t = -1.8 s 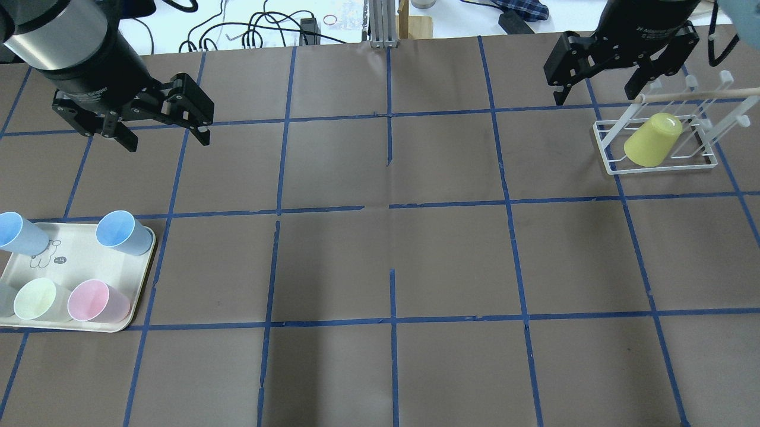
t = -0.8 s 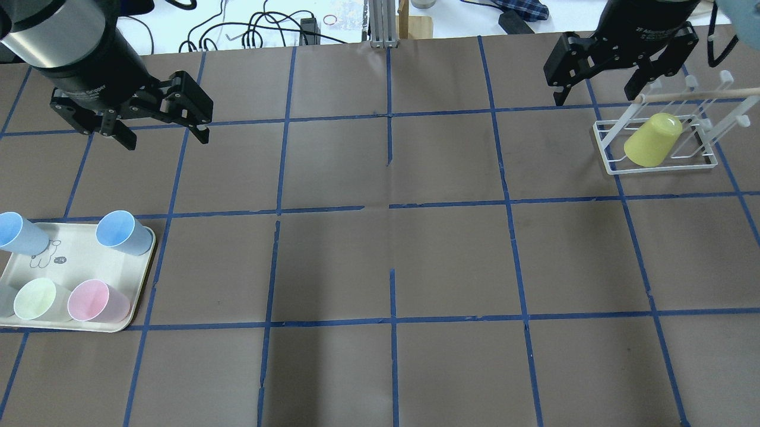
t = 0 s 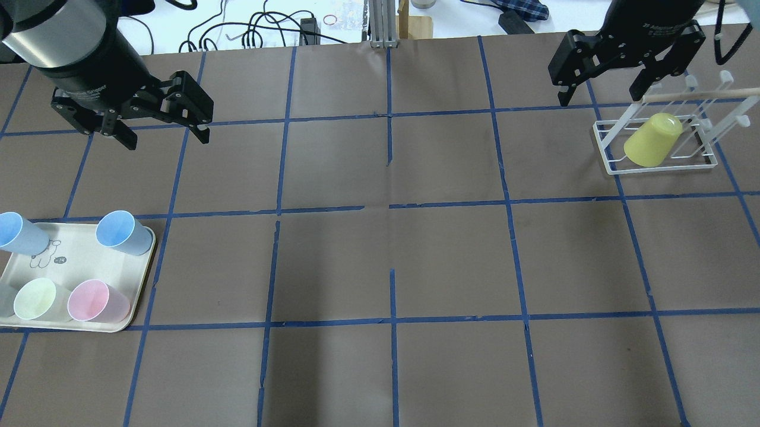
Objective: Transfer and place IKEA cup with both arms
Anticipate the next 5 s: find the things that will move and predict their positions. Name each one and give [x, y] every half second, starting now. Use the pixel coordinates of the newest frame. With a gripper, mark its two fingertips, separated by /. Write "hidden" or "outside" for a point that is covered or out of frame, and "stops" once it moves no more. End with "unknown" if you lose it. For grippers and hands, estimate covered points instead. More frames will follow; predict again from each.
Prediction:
yellow cup: [653, 140] [653, 140] [653, 140] [653, 140] [653, 140] [653, 140] [653, 140] [654, 140] [666, 130] [678, 119] [679, 106]
robot's right gripper: [564, 101]/[630, 96] [571, 89]/[638, 85] [608, 80]/[675, 75] [660, 79]/[720, 70] [657, 105]/[704, 98] [643, 117]/[687, 111] [635, 127]/[677, 121] [633, 137]/[674, 131] [643, 137]/[676, 131] [657, 119]/[693, 113] [670, 98]/[711, 92]

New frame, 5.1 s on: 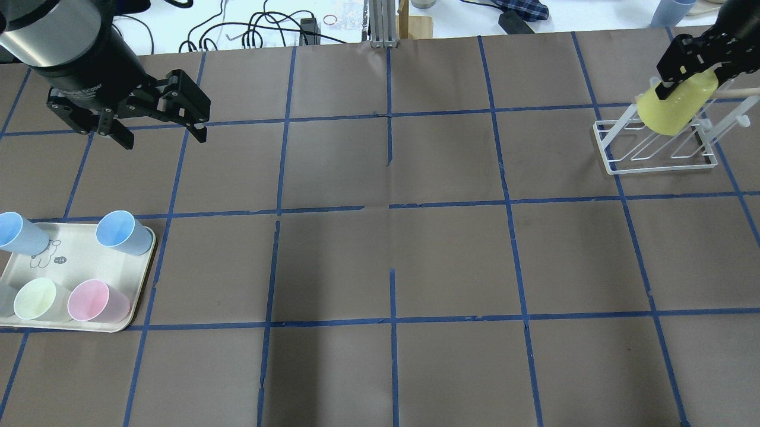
yellow cup: [677, 102] [582, 76] [474, 44] [420, 32] [379, 44] [355, 58] [344, 67] [334, 75] [328, 81] [321, 86] [319, 89]
robot's left gripper: [134, 142]/[201, 136] [134, 142]/[201, 136] [133, 141]/[201, 135] [122, 138]/[187, 130] [138, 140]/[186, 116] [214, 141]/[231, 94] [272, 134]/[263, 75] [309, 133]/[290, 70] [322, 126]/[299, 61] [326, 131]/[303, 69] [330, 122]/[316, 79]
robot's right gripper: [659, 94]/[699, 90] [570, 60]/[599, 72] [461, 24]/[485, 50] [407, 1]/[425, 42] [378, 11]/[395, 62] [347, 32]/[368, 83] [334, 43]/[356, 92] [333, 45]/[356, 94] [332, 46]/[355, 95] [317, 57]/[342, 104] [314, 61]/[339, 108]

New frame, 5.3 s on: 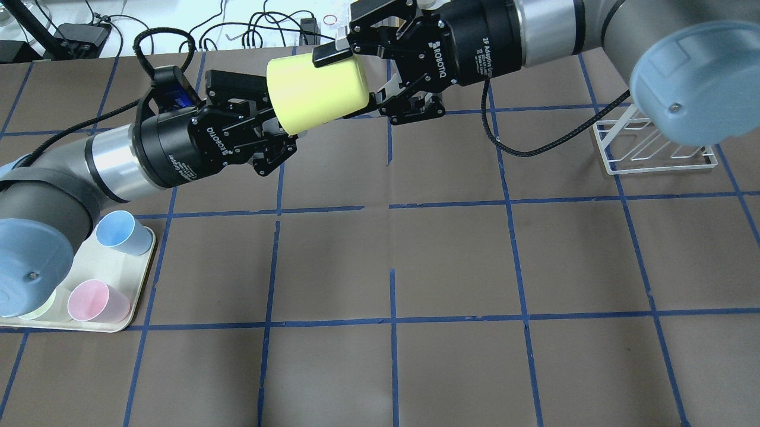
yellow cup: [317, 91] [316, 87] [318, 85] [300, 115] [258, 176] [180, 201] [62, 212] [47, 214] [47, 217] [58, 220] [64, 226]
robot's left gripper: [330, 112]/[323, 92] [326, 108]/[325, 104] [323, 107]/[321, 104] [298, 133]/[298, 131] [241, 188]/[242, 187] [135, 201]/[136, 201] [27, 207]/[28, 207] [5, 206]/[7, 206] [30, 209]/[31, 210] [40, 213]/[42, 213] [50, 221]/[51, 222]
robot's right gripper: [315, 62]/[340, 108] [316, 39]/[349, 105] [365, 15]/[400, 86] [429, 56]/[474, 105] [490, 109]/[548, 133] [501, 130]/[560, 140] [518, 128]/[580, 130] [526, 116]/[588, 115] stops

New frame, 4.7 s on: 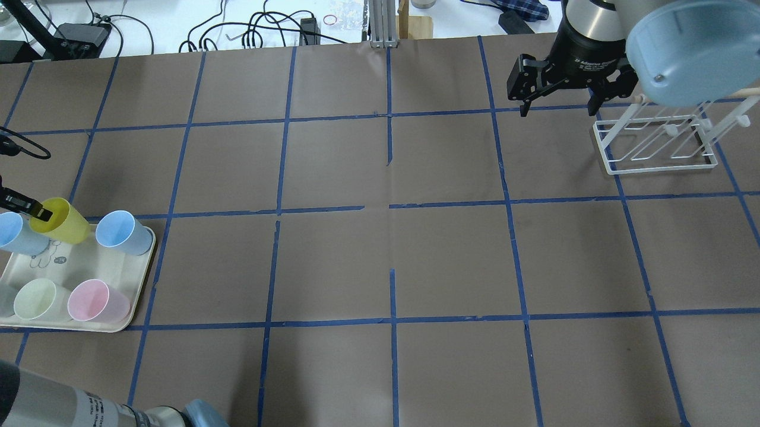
yellow cup: [59, 222] [67, 229] [71, 234] stops
robot's left gripper: [46, 218]/[47, 219] [50, 222]/[52, 222] [41, 220]/[59, 225] [28, 196]/[59, 201] [74, 139]/[120, 137] [161, 129]/[221, 126] [168, 140]/[232, 136] [153, 140]/[217, 138] stops

